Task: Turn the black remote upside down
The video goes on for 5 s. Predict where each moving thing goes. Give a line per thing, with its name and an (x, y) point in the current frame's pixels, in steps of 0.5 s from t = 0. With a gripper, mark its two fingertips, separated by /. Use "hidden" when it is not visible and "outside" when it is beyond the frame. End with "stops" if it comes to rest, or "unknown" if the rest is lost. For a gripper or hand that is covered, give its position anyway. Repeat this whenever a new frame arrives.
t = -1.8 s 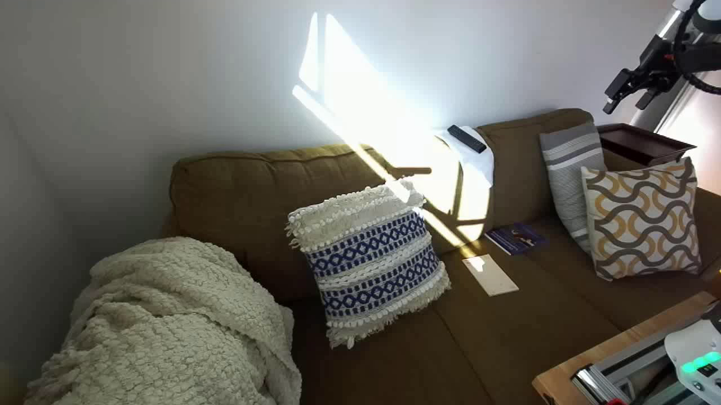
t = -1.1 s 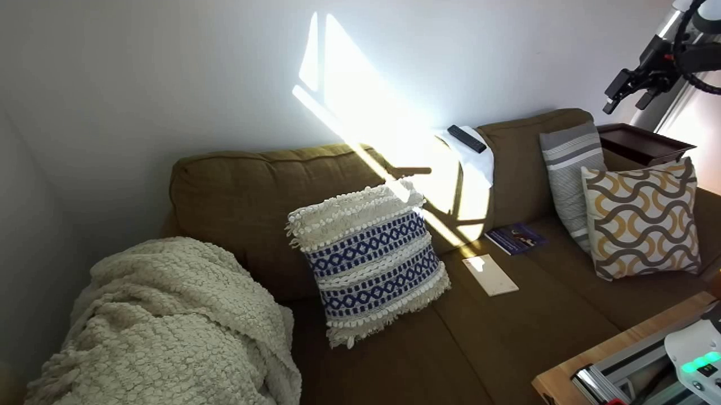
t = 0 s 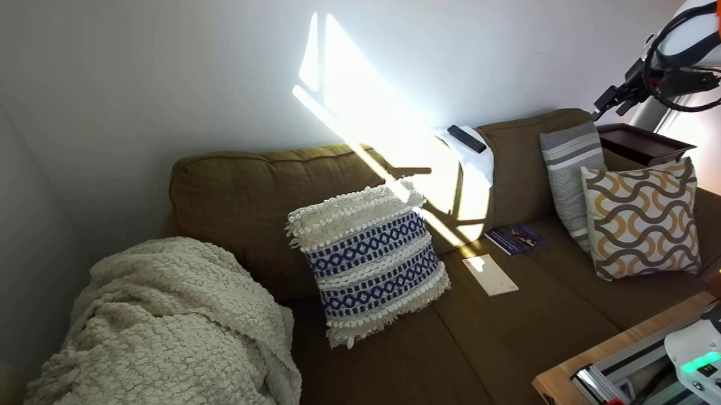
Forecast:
gripper: (618, 114)/(594, 119) (614, 114)/(592, 119) (586, 129)/(567, 135) (556, 139)/(541, 145) (555, 138)/(540, 144) (533, 127)/(519, 133) (507, 130)/(495, 136) (503, 132)/(491, 137) (494, 144)/(486, 145) stops

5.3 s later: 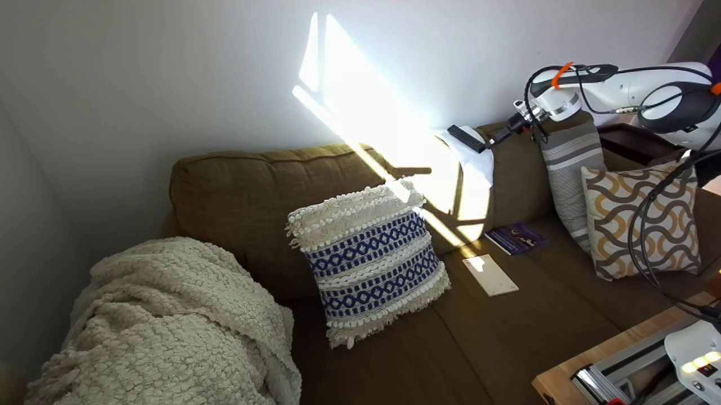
black remote: (466, 139) (466, 139) (466, 139) (466, 139) (464, 139) (462, 138) (457, 137) (452, 136) stops
gripper: (488, 149)/(486, 149) (483, 153)/(482, 153) (486, 150)/(483, 149) (481, 151)/(480, 150) (477, 151)/(475, 150) (475, 150)/(474, 149) (472, 144)/(471, 144) (467, 142)/(465, 143) (466, 142)/(464, 144) (465, 144)/(462, 148) (463, 146)/(460, 150)

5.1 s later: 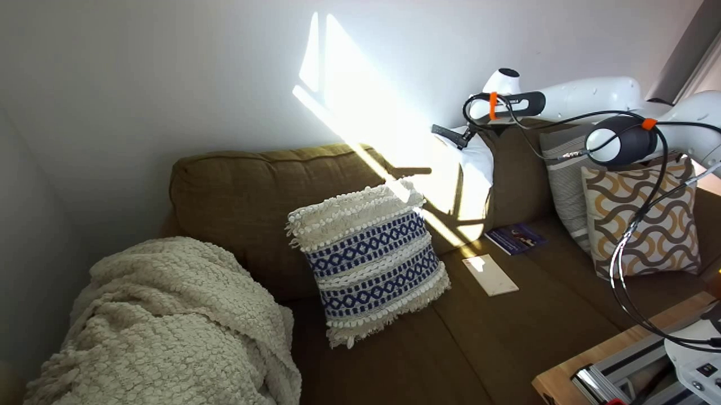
gripper: (464, 146)/(460, 150) (467, 142)/(460, 151) (465, 146)/(462, 149) (466, 146)/(464, 148) (468, 144)/(467, 147) (469, 143)/(469, 146) (469, 143)/(468, 147) (469, 145)/(468, 149) (473, 145)/(469, 157) (476, 134)/(469, 149) (477, 122)/(469, 132)

